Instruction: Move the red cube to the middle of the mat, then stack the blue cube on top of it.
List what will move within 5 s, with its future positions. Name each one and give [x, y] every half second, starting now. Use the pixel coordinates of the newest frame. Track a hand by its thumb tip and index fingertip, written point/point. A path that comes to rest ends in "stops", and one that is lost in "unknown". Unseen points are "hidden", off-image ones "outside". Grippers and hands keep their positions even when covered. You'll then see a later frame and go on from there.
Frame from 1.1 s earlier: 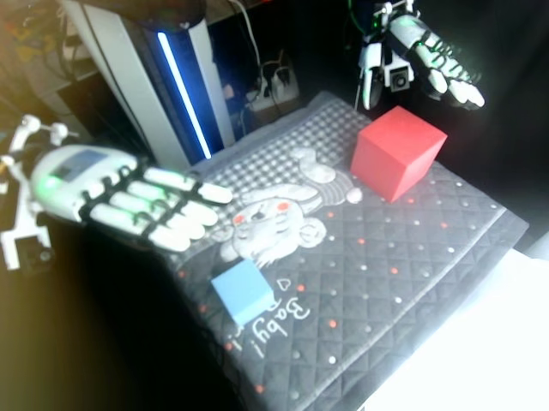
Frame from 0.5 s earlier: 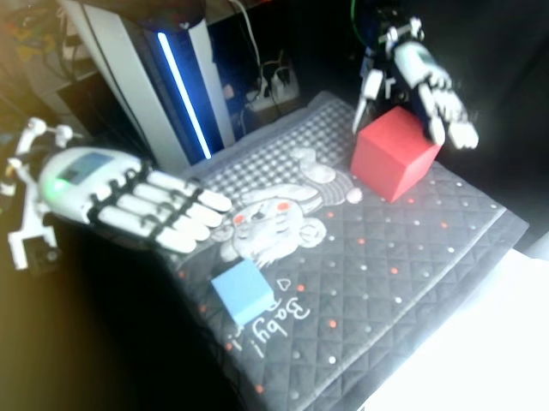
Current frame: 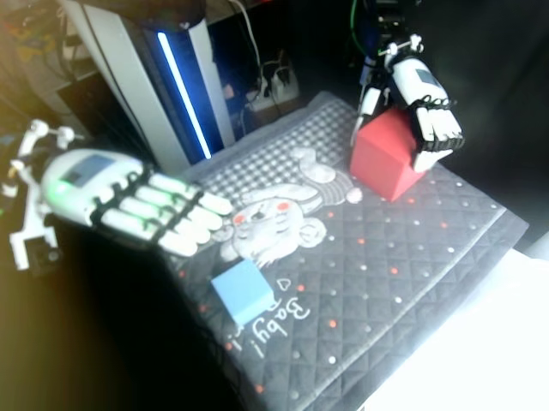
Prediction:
red cube: [395, 153] [352, 162] [319, 175] [303, 185] stops
light blue cube: [244, 292] [244, 292] [244, 292] [244, 292] hidden [238, 277] [242, 217] [268, 142] [305, 160] [313, 159] [313, 159]
left white robot hand: [168, 198]/[230, 209] [168, 198]/[231, 210] [167, 198]/[229, 209] [178, 213]/[242, 228] [208, 252]/[278, 277] [216, 267]/[267, 289] [218, 210]/[268, 204] [232, 178]/[288, 114] [276, 163]/[330, 150] [280, 163]/[365, 150] [254, 150]/[338, 120]
right white robot hand: [353, 145]/[417, 169] [317, 129]/[364, 173] [287, 132]/[331, 182] [289, 127]/[347, 164] [333, 87]/[420, 97] [342, 83]/[431, 88] [347, 85]/[436, 86] [352, 86]/[443, 84] [361, 88]/[449, 84] [364, 91]/[454, 83] [366, 91]/[455, 82]

